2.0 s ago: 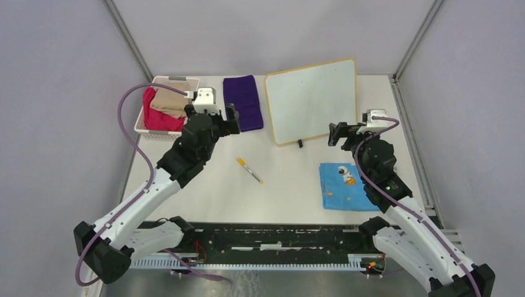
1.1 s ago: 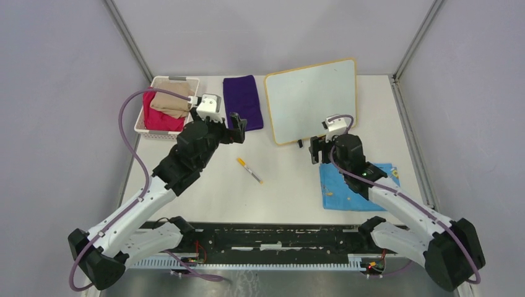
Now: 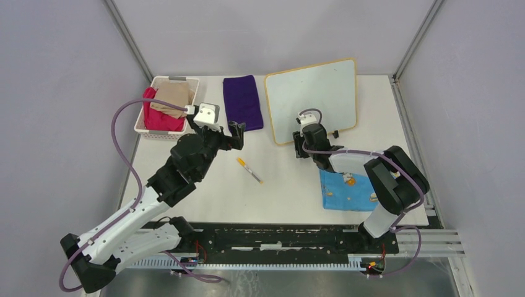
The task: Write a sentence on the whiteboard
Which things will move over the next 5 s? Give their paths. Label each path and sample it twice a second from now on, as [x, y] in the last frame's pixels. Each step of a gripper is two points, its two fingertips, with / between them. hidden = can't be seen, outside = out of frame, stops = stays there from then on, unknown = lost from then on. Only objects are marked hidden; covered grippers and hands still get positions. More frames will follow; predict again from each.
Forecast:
yellow-framed whiteboard: [313, 101] [312, 101] [309, 106] [302, 115] stops
white marker pen: [252, 172] [252, 172] [252, 172] [252, 172] [252, 172] [252, 172] [252, 172] [252, 172] hidden [258, 174] [282, 171]
yellow marker cap: [241, 162] [241, 162] [241, 162] [241, 162] [241, 162] [241, 162] [241, 162] [241, 162] hidden [248, 163] [274, 157]
robot's left gripper: [217, 118]/[243, 123] [217, 118]/[243, 123] [217, 118]/[243, 123] [218, 119]/[244, 124] [219, 119]/[245, 124] [220, 119]/[246, 124] [218, 119]/[244, 124] [197, 119]/[224, 117] [193, 119]/[221, 116] [196, 119]/[224, 117] [214, 120]/[241, 122]
robot's right gripper: [297, 147]/[306, 145] [297, 143]/[302, 142] [293, 148]/[296, 147] [282, 156]/[285, 156] [273, 157]/[280, 156] [275, 160]/[291, 156] [280, 178]/[294, 168] [246, 175]/[254, 166] [252, 177]/[258, 171] [260, 177]/[260, 177] [288, 177]/[288, 177]

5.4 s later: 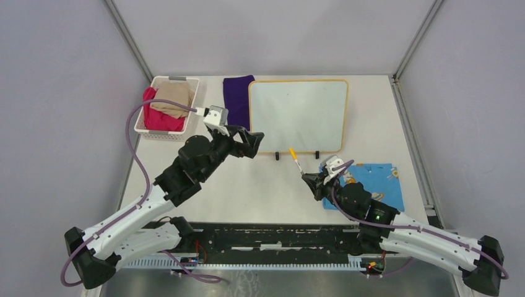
white marker pen: [300, 168] [294, 172] [290, 174] [285, 178] [288, 173] [288, 172] [286, 174] [283, 176] [278, 180] [277, 182] [285, 183]
yellow marker cap: [293, 153] [284, 156] [280, 159] hidden [281, 153] [279, 154] [278, 155] [275, 157] [271, 160] [265, 161] [257, 155]
robot's left gripper: [241, 127]/[262, 133] [263, 147]/[277, 156] [269, 145]/[282, 153] [276, 148]/[284, 157] [277, 150]/[283, 160] [281, 154]/[284, 161] [283, 158]/[285, 162] [282, 162]/[282, 163] [277, 165]/[277, 166] [271, 166]/[272, 167] [265, 158]/[266, 158]
robot's right gripper: [303, 175]/[303, 175] [296, 177]/[296, 177] [290, 177]/[290, 177] [286, 181]/[286, 181] [292, 175]/[292, 175] [288, 177]/[288, 177] [287, 178]/[287, 178] [280, 180]/[287, 167] [274, 178]/[277, 170] [274, 179]/[274, 179] [282, 183]/[282, 183]

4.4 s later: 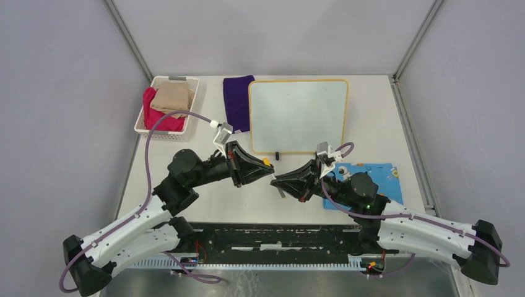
white marker pen: [276, 181] [281, 185] [306, 167] [311, 169] [312, 169] [312, 170] [305, 169] [295, 168] [277, 165] [266, 167] [265, 169]
yellow marker cap: [267, 162] [260, 157] [242, 147] hidden hidden [240, 161] [240, 161] [240, 161] hidden hidden hidden
robot's left gripper: [273, 166]/[273, 167] [266, 160]/[267, 160] [246, 151]/[247, 151] [231, 166]/[233, 166] [234, 164]/[235, 164] [234, 163]/[239, 162] [226, 166]/[240, 161] [216, 138]/[236, 132] [250, 143]/[259, 151] [262, 155]/[264, 164] [264, 159]/[264, 162]
robot's right gripper: [272, 178]/[272, 178] [281, 185]/[281, 185] [305, 168]/[305, 168] [310, 171]/[310, 171] [311, 170]/[311, 170] [311, 170]/[311, 170] [311, 170]/[311, 170] [299, 168]/[299, 168] [275, 166]/[275, 165] [265, 169]/[265, 169] [266, 170]/[266, 170]

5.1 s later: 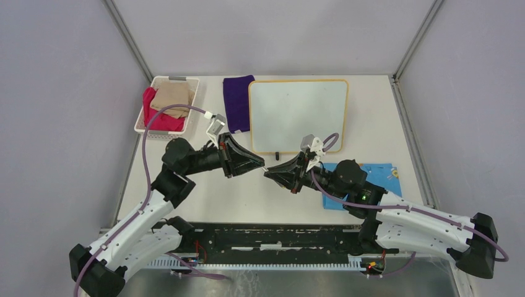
white marker pen: [266, 170] [266, 169] [266, 138] [267, 125] [267, 122] [267, 121] [267, 121] [267, 121] [274, 124] [298, 131] [318, 138]
robot's left gripper: [264, 161]/[264, 162] [263, 158]/[263, 158] [248, 123]/[248, 123] [247, 114]/[247, 114] [245, 111]/[245, 111] [248, 111]/[248, 111] [247, 111]/[247, 111] [248, 111]/[248, 111] [248, 116]/[249, 113] [218, 119]/[230, 122] [214, 134]/[233, 136]
robot's right gripper: [266, 170]/[266, 170] [267, 174]/[272, 162] [274, 158]/[280, 143] [266, 133]/[271, 121] [262, 123]/[264, 118] [263, 122]/[265, 117] [264, 119]/[265, 117] [264, 120]/[265, 118] [267, 121]/[268, 119] [299, 121]/[301, 120] [318, 137]/[321, 136]

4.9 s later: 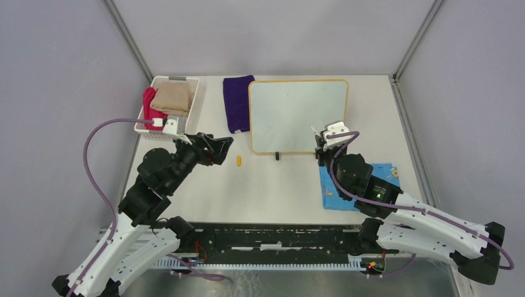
white marker pen: [318, 138] [318, 139] [317, 139] [317, 137] [324, 137] [332, 138] stops
robot's left gripper: [213, 134]/[232, 136] [220, 135]/[239, 136] [222, 125]/[242, 126] [230, 126]/[251, 129] [255, 154]/[275, 159] [261, 163]/[280, 167] [262, 163]/[280, 165] [268, 161]/[283, 162] [273, 159]/[279, 159] stops
robot's right gripper: [317, 135]/[320, 134] [318, 138]/[321, 137] [317, 136]/[320, 135] [315, 135]/[317, 134] [324, 136]/[326, 135] [331, 138]/[334, 137] stops

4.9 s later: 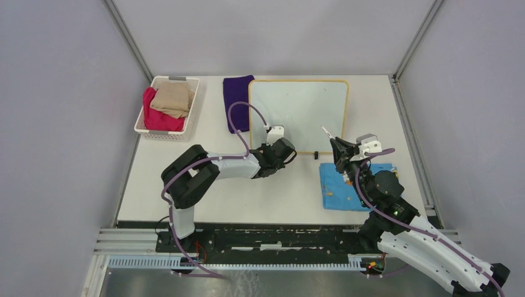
yellow-framed whiteboard: [299, 117] [289, 123] [283, 127] stops
white marker pen: [333, 138] [331, 139] [330, 140] [327, 141] [320, 143] [314, 144] [310, 144] [307, 144] [306, 143] [304, 142] [290, 140]
robot's left gripper: [275, 158]/[277, 158] [265, 166]/[267, 166] [266, 173]/[268, 173] [257, 175]/[275, 173] [224, 140]/[246, 136] [201, 119]/[223, 110] [210, 124]/[232, 121] [222, 123]/[242, 124] [220, 109]/[239, 111] [228, 124]/[240, 127] [238, 132]/[245, 134]
robot's right gripper: [331, 138]/[334, 137] [330, 138]/[333, 137] [329, 140]/[331, 139] [326, 142]/[328, 141] [318, 143]/[321, 142] [313, 144]/[316, 143] [310, 144]/[312, 142] [307, 144]/[309, 143] [308, 143]/[310, 141] [306, 141]/[309, 140] [294, 141]/[296, 139]

